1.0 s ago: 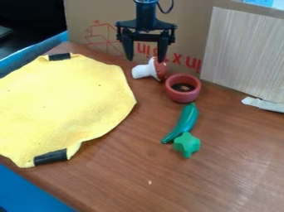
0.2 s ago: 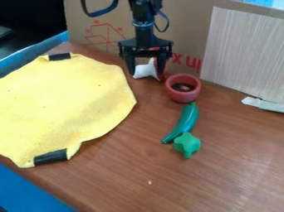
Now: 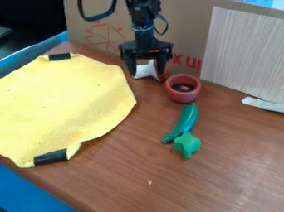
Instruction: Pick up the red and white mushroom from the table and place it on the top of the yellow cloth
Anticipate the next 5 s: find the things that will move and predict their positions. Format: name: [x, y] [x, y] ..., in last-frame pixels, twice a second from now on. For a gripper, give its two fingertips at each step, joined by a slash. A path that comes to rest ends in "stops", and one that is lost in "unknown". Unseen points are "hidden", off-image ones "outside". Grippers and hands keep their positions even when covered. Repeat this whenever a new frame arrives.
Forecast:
red and white mushroom: [152, 69] [152, 69] [152, 70] [150, 64] [148, 58] [123, 55] [82, 53] [63, 55] [45, 62] [41, 60] [36, 60]
black robot gripper: [134, 76]/[161, 74] [140, 64]/[168, 62] [139, 69]/[165, 67] [141, 63]/[162, 62] [143, 58]/[158, 56] [120, 54]/[133, 52] [80, 52]/[94, 49] [60, 55]/[73, 52] [40, 61]/[54, 57] [37, 60]/[50, 56] [32, 59]/[48, 55]

